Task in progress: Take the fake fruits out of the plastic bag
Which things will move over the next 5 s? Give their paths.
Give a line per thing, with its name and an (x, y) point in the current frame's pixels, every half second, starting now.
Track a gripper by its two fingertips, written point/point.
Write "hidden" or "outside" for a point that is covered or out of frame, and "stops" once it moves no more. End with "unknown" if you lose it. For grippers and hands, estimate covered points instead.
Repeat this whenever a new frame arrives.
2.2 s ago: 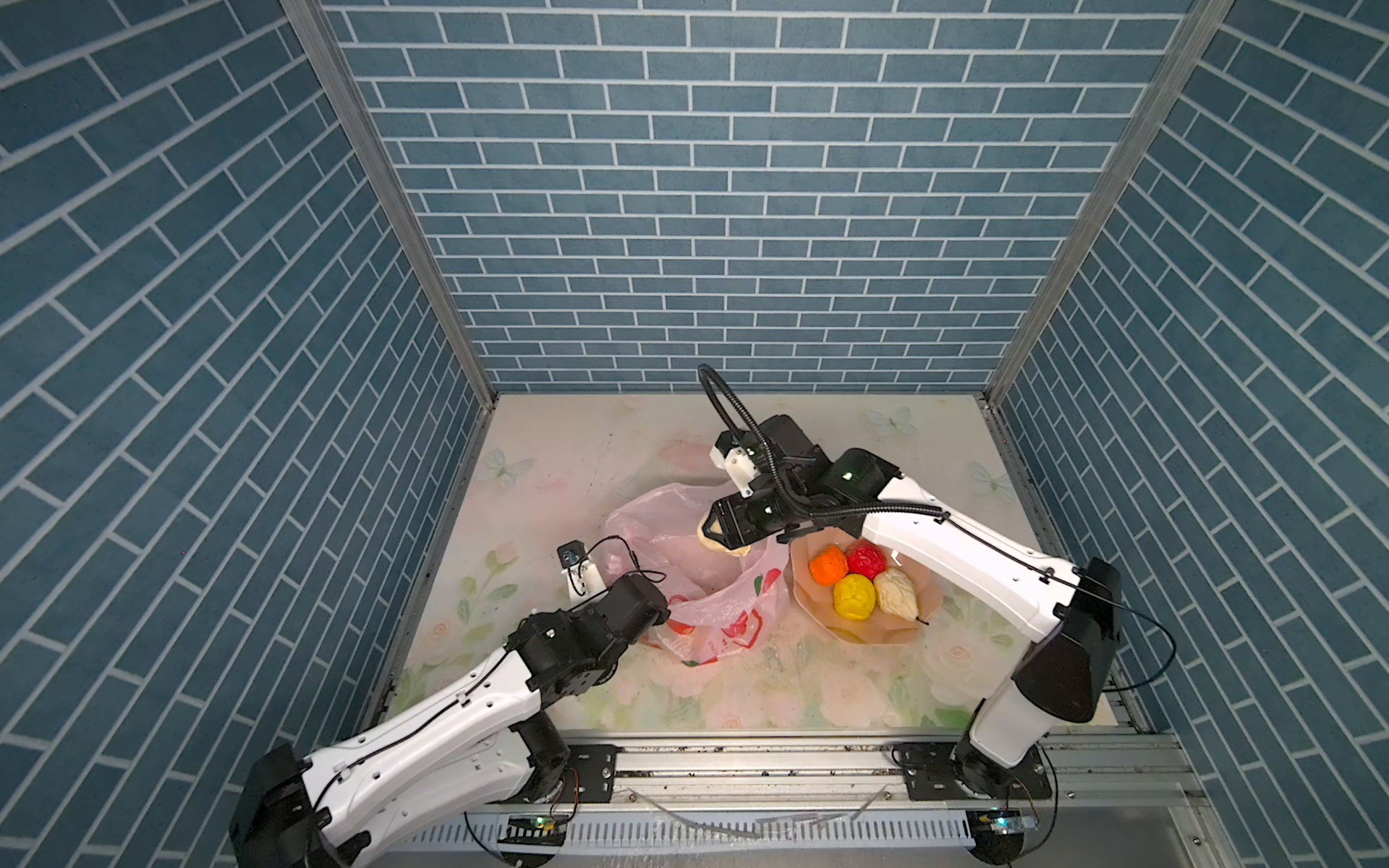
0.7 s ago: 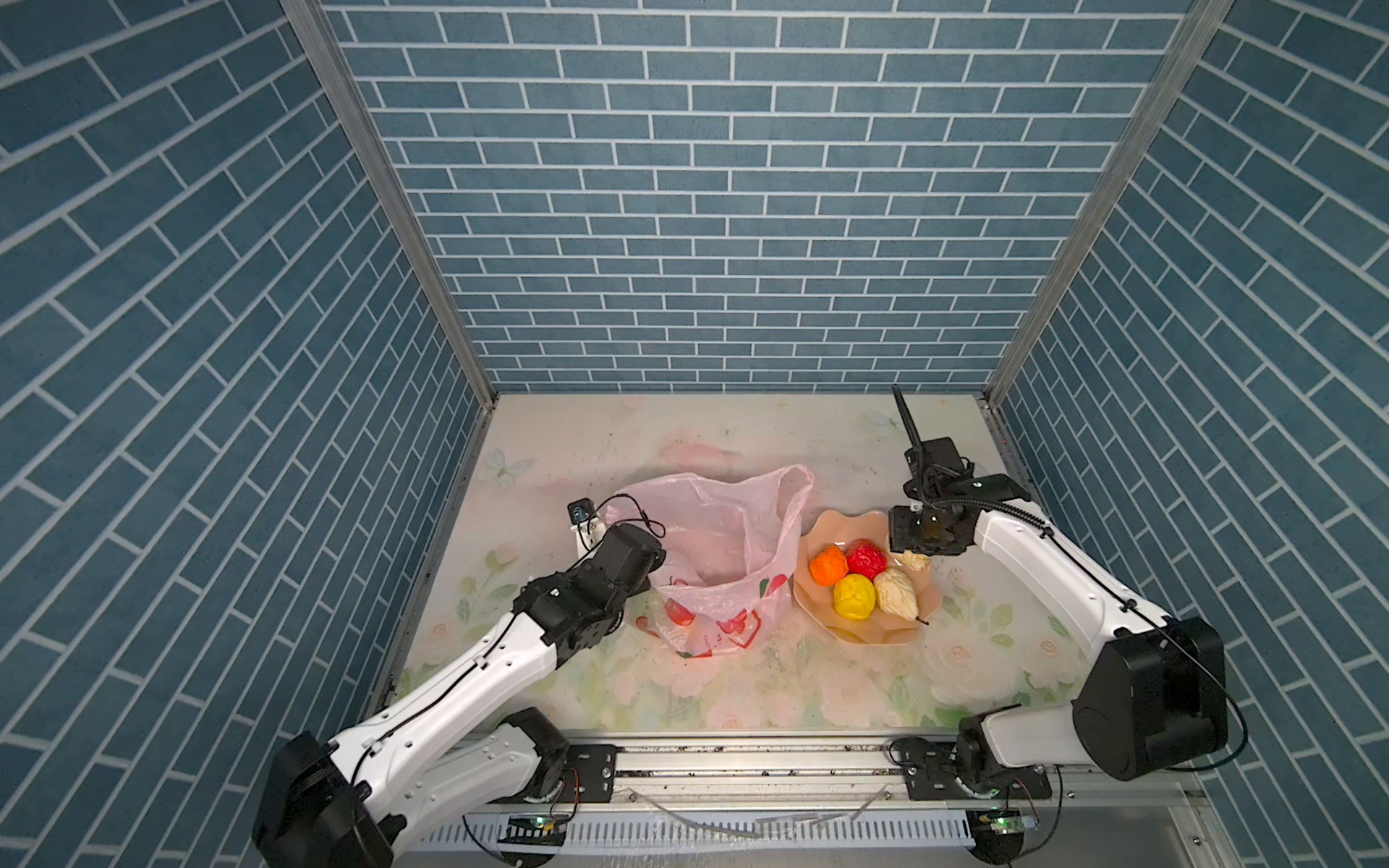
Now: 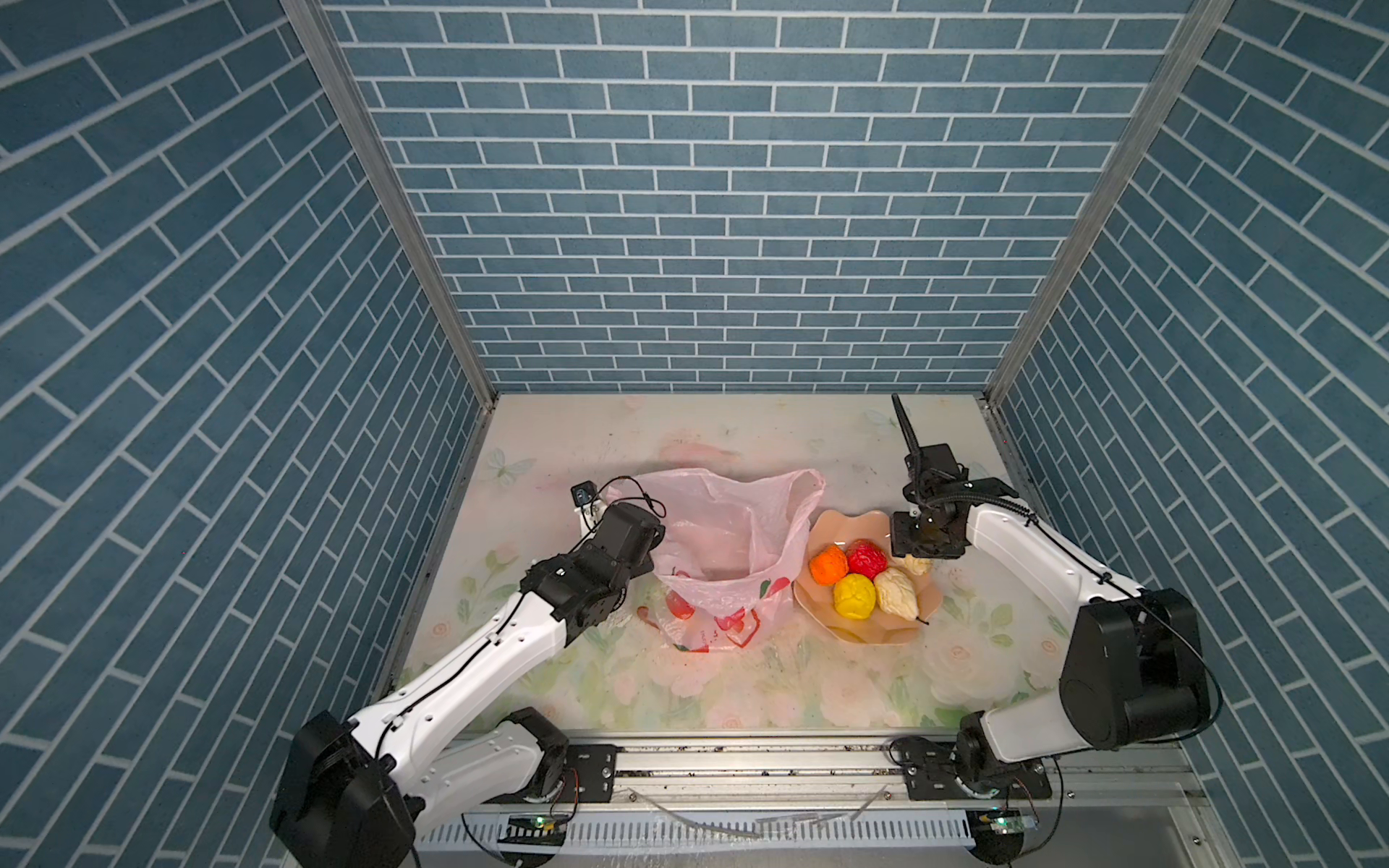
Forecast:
robot's left gripper: (615, 542)/(623, 539) (614, 533)/(622, 530) (615, 490)/(622, 487) (611, 472)/(623, 468) (585, 553)/(610, 540) (565, 566)/(605, 546) (583, 564)/(628, 549) (615, 552)/(660, 541) (617, 581)/(658, 565) (634, 572)/(654, 560) (637, 534)/(643, 531)
robot's right gripper: (896, 546)/(928, 547) (888, 546)/(930, 548) (895, 540)/(941, 543) (864, 505)/(907, 503) (776, 491)/(813, 480) (730, 487)/(763, 476) (704, 514)/(725, 506) (694, 552)/(709, 547) stops

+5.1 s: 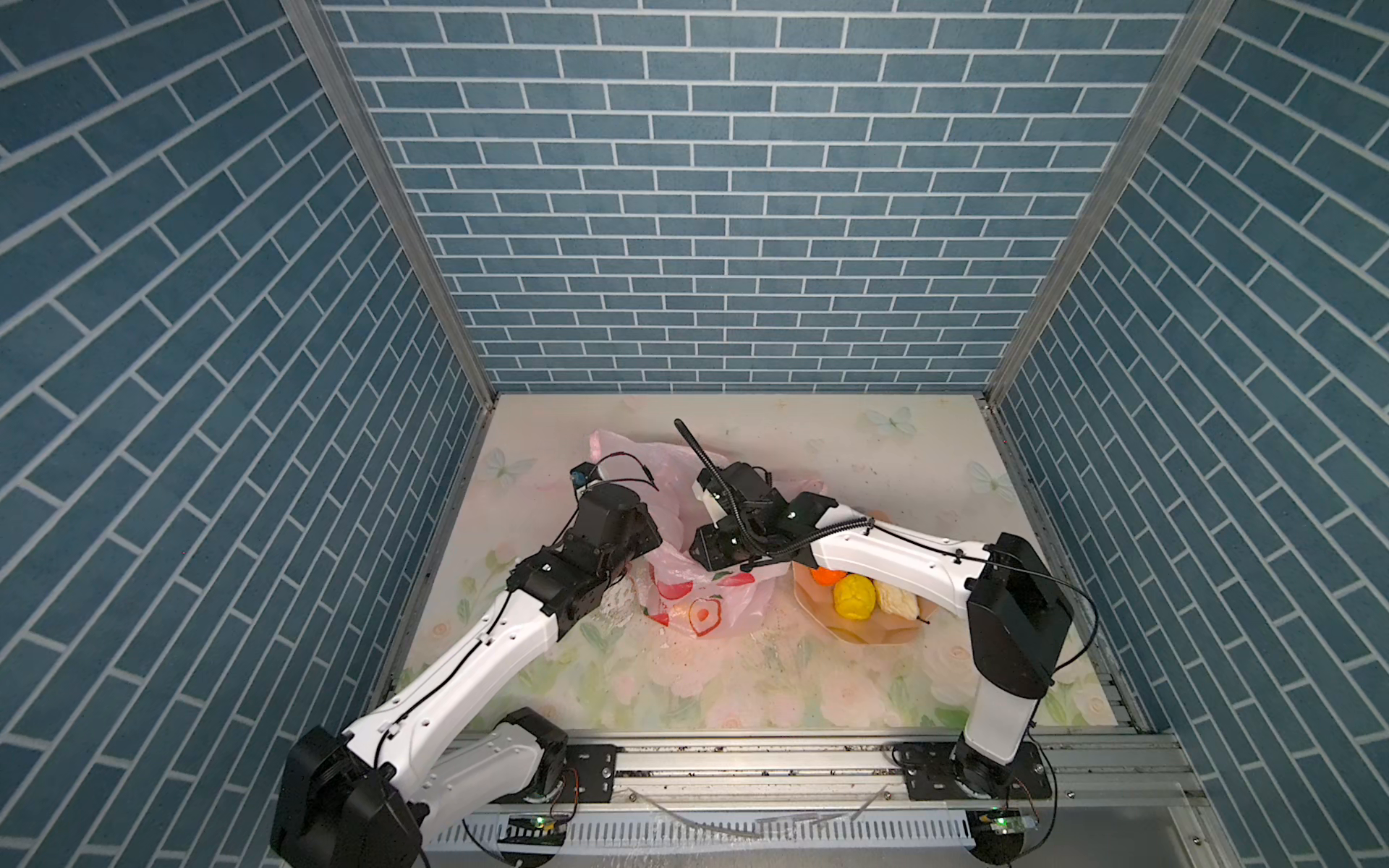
pink plastic bag: (697, 538) (704, 536) (707, 536) (704, 534) (699, 538) (701, 529) (707, 537) (695, 558) (686, 561) (680, 568) (680, 578)
robot's left gripper: (639, 516)/(644, 514) (645, 465)/(651, 463) (631, 489)/(668, 479) (615, 528)/(672, 515) (669, 516)/(676, 514) (669, 466)/(674, 465) (663, 492)/(667, 492) (620, 568)/(622, 568) (610, 584)/(612, 583) (608, 595)/(610, 594) (609, 617)/(610, 616)
robot's right gripper: (690, 554)/(704, 550) (704, 532)/(718, 530) (705, 526)/(719, 524) (702, 530)/(716, 528) (701, 527)/(715, 525) (702, 523)/(717, 521) (702, 524)/(717, 522) (685, 554)/(701, 549) (675, 555)/(704, 547) (670, 583)/(698, 570) (691, 624)/(716, 606)

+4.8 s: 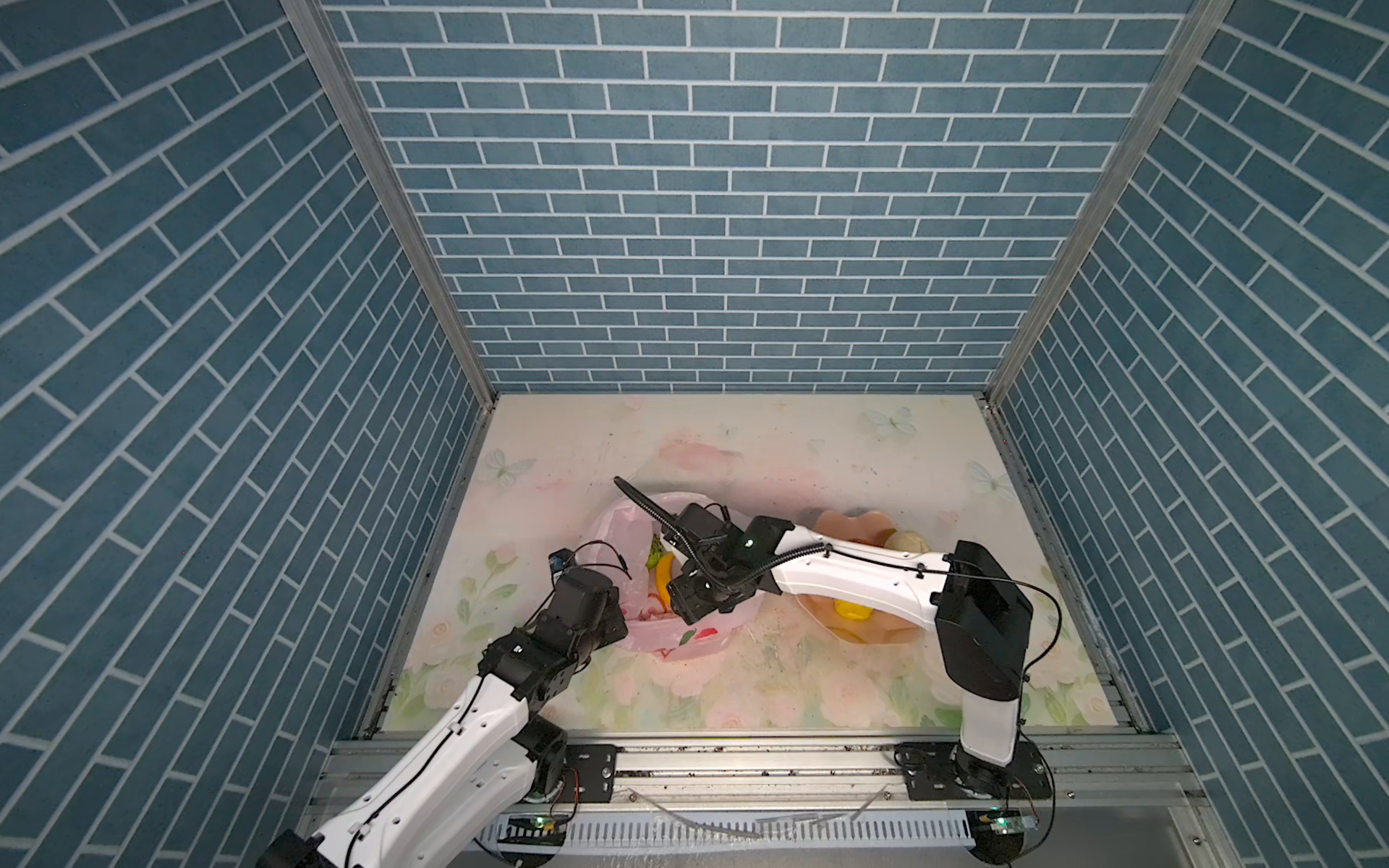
yellow banana: (666, 584) (669, 586) (669, 586) (671, 586) (671, 586) (673, 584) (676, 574) (679, 563) (681, 556) stops
robot's right gripper: (675, 608)/(702, 591) (694, 621)/(719, 605) (668, 590)/(692, 576) (664, 599)/(687, 586) (658, 597)/(681, 585) (661, 599)/(683, 588) (670, 590)/(684, 585) (671, 572)/(684, 568) (669, 562)/(682, 558) (657, 550)/(670, 546) (651, 544)/(664, 540)

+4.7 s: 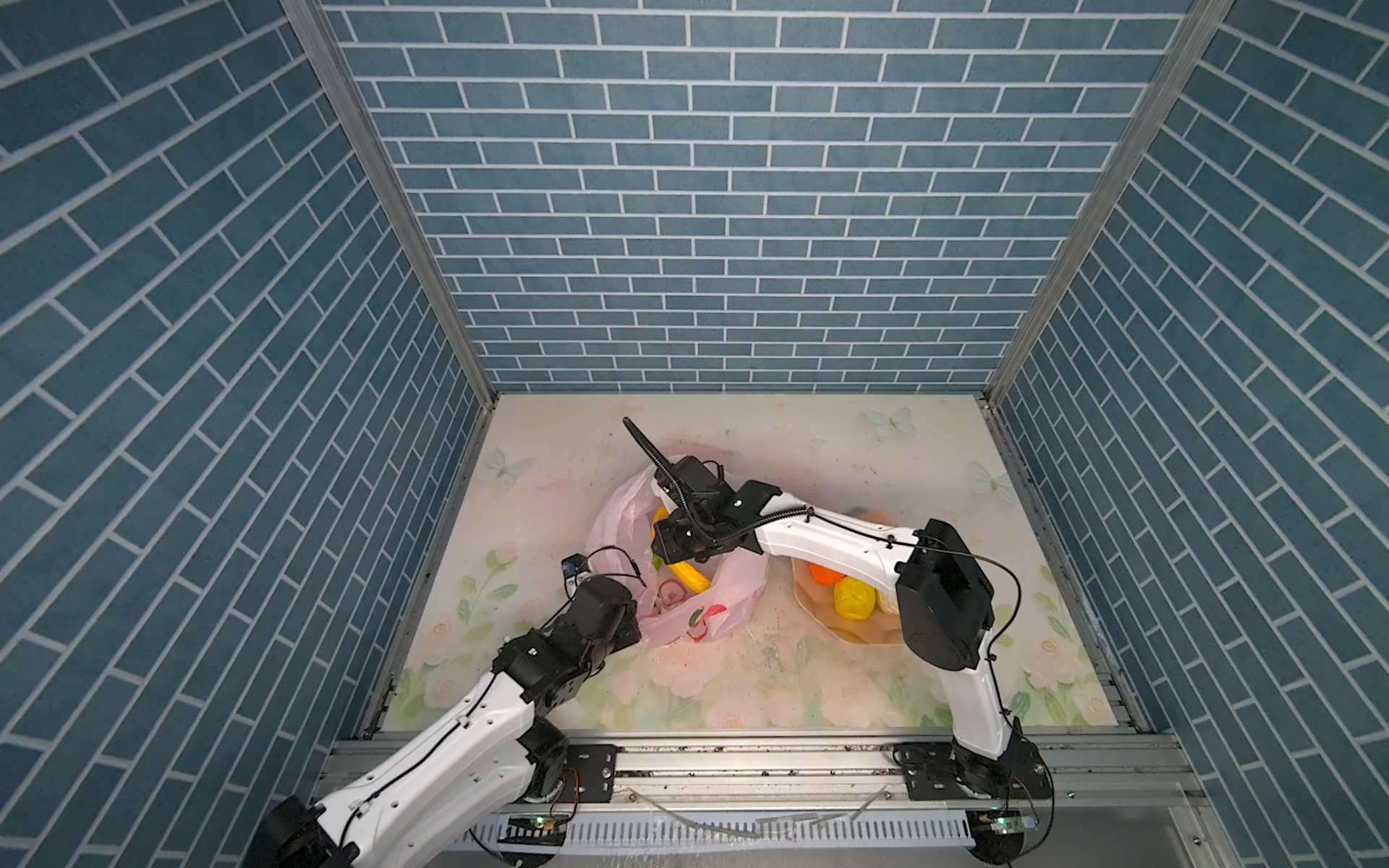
pink plastic bag: (677, 551) (681, 547) (688, 542) (694, 547) (699, 549) (703, 551) (708, 553) (698, 552) stops
yellow banana: (677, 553) (675, 551) (673, 534) (679, 542) (688, 535) (697, 527) (705, 519) (765, 485) (818, 462) (842, 558) (839, 575)
robot's left gripper: (623, 612)/(623, 612) (633, 611)/(634, 611) (632, 603)/(633, 603) (621, 575)/(622, 575) (621, 544)/(622, 543) (616, 540)/(617, 539) (616, 553)/(616, 552) (597, 559)/(598, 559) (591, 565)/(592, 564) stops
robot's right gripper: (654, 548)/(667, 544) (650, 543)/(663, 540) (649, 524)/(662, 520) (654, 537)/(667, 534) (654, 550)/(666, 546) (660, 543)/(673, 537) (677, 515)/(689, 510) (729, 463)/(741, 460) (798, 448)/(810, 446) (816, 548)/(829, 543) (813, 569)/(825, 564)

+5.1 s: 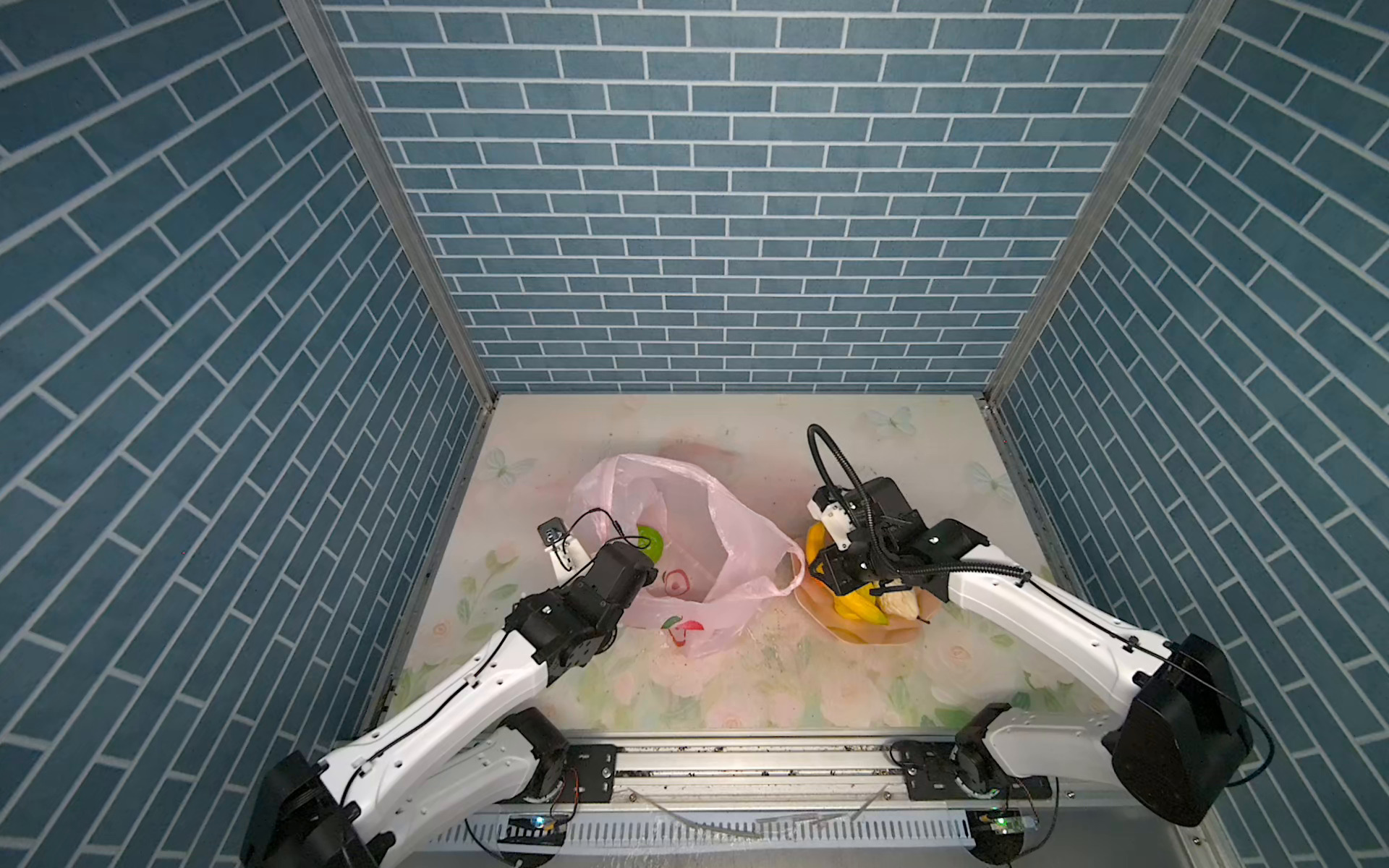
yellow banana: (838, 579) (836, 584) (833, 588) (836, 597) (838, 603) stops
robot's left gripper: (588, 568)/(589, 567) (587, 568)/(588, 567) (587, 568)/(587, 568) (586, 569)/(587, 568) (584, 569)/(586, 568) (573, 560)/(609, 546) (553, 531)/(613, 522) (596, 531)/(630, 529) (610, 539)/(613, 539) (597, 582)/(598, 582) (591, 612)/(617, 598)
robot's right gripper: (811, 572)/(822, 566) (806, 577)/(818, 571) (803, 583)/(816, 576) (805, 591)/(819, 583) (807, 590)/(822, 582) (819, 573)/(836, 566) (812, 530)/(831, 525) (782, 514)/(801, 506) (715, 530)/(731, 521) (674, 602)/(688, 591) (659, 603)/(673, 593)

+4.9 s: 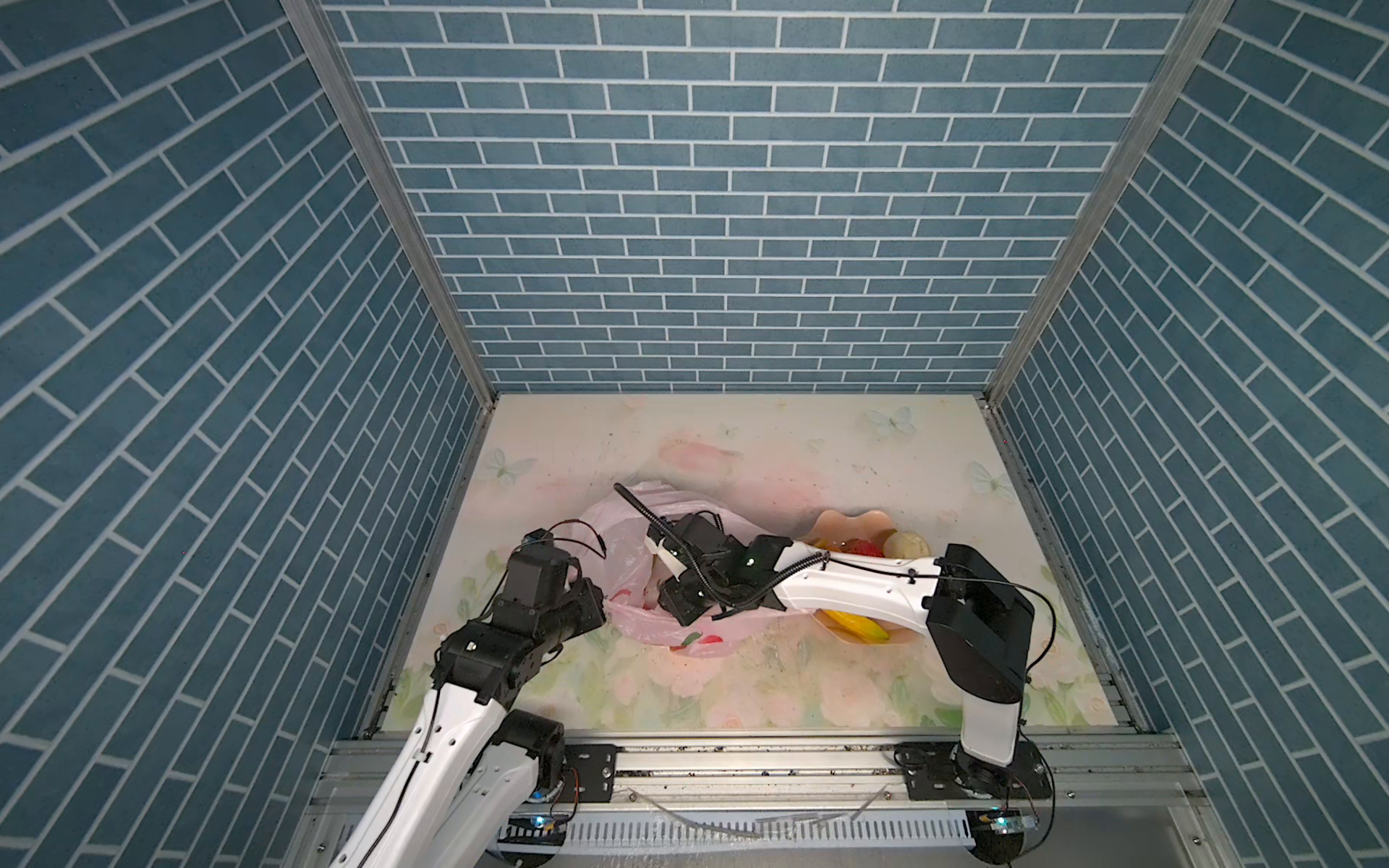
pink plastic bag: (681, 569) (681, 570) (681, 569) (677, 557) (677, 552) (673, 563) (661, 581) (656, 584) (666, 553) (668, 569) (673, 575)
green round fruit: hidden hidden hidden (631, 547) (629, 543) (627, 556) hidden (619, 564) hidden (658, 566) (666, 553)
robot's left gripper: (585, 601)/(603, 593) (599, 598)/(629, 578) (616, 567)/(620, 565) (614, 525)/(616, 524) (621, 509)/(623, 508) (619, 536)/(622, 535) (596, 593)/(597, 592) (590, 595)/(591, 594) (614, 499)/(614, 499) (607, 537)/(608, 537) (613, 594)/(614, 594)
robot's right gripper: (660, 604)/(674, 594) (654, 599)/(668, 590) (652, 594)/(666, 586) (676, 561)/(697, 554) (682, 549)/(705, 542) (684, 557)/(710, 550) (662, 586)/(691, 572) (660, 602)/(689, 584) (675, 568)/(706, 557) stops

